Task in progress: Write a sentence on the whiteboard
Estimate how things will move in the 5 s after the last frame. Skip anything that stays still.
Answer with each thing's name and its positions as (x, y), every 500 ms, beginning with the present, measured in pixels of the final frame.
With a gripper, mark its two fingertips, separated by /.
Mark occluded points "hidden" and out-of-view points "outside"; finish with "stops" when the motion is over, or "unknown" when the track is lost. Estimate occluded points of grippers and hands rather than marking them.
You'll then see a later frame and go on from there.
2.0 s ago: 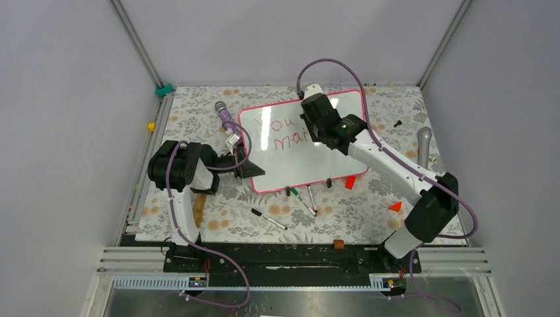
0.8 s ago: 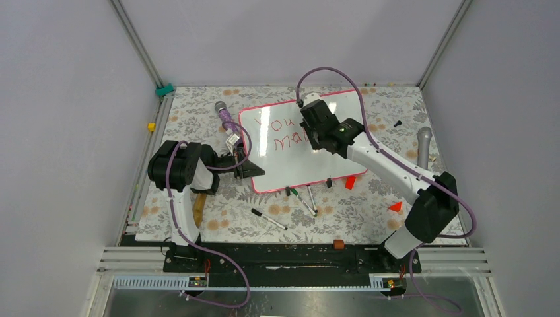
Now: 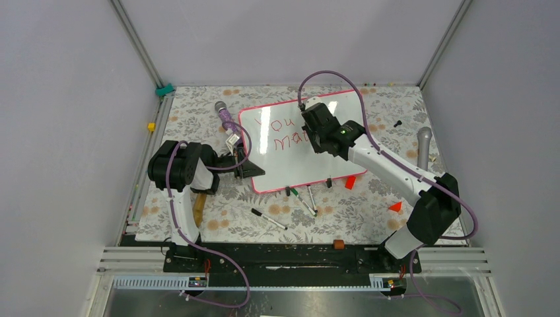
robot's right gripper: (319, 142)/(321, 142) (321, 138)/(323, 137) (324, 138)/(326, 137) (328, 135)/(330, 135) (329, 136)/(331, 135) (325, 138)/(327, 138) (324, 139)/(326, 138) (328, 137)/(330, 137) (327, 136)/(329, 135) (325, 137)/(327, 136) (324, 140)/(326, 139)

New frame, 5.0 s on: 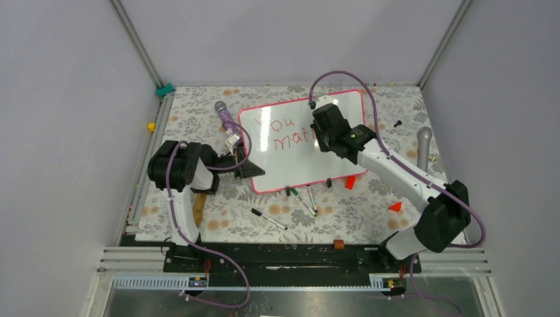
robot's right gripper: (325, 140)/(327, 139) (329, 141)/(331, 140) (331, 135)/(333, 134) (333, 134)/(335, 134) (333, 135)/(335, 134) (334, 139)/(336, 138) (334, 139)/(336, 139) (334, 137)/(336, 136) (335, 135)/(337, 135) (340, 134)/(342, 134) (330, 143)/(332, 143)

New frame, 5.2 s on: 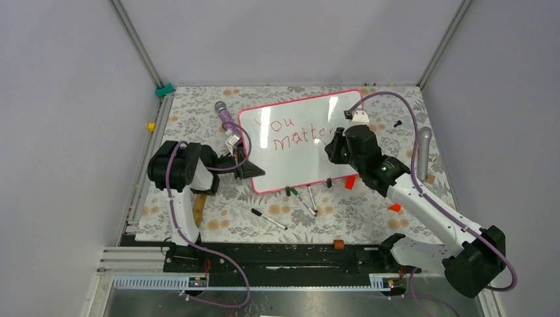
red marker: (329, 147) (319, 156) (305, 168) hidden hidden hidden hidden hidden hidden hidden hidden
robot's right gripper: (327, 148)/(329, 148) (315, 156)/(317, 156) (302, 168)/(304, 167) (297, 162)/(299, 161) (296, 165)/(297, 164) (298, 166)/(300, 165) (302, 164)/(304, 163) (304, 162)/(306, 161) (302, 162)/(304, 161) stops

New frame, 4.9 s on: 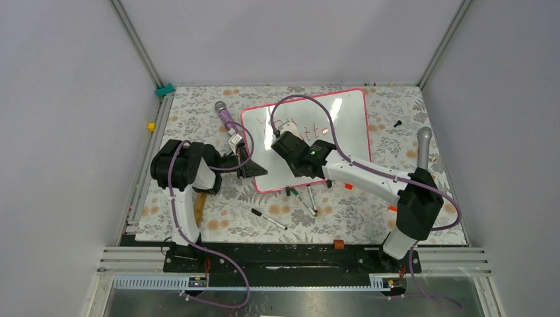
robot's right gripper: (301, 166)/(303, 165) (305, 165)/(307, 164) (305, 156)/(306, 155) (303, 152)/(305, 151) (304, 152)/(306, 151) (306, 159)/(308, 158) (308, 163)/(309, 162) (311, 161)/(313, 160) stops

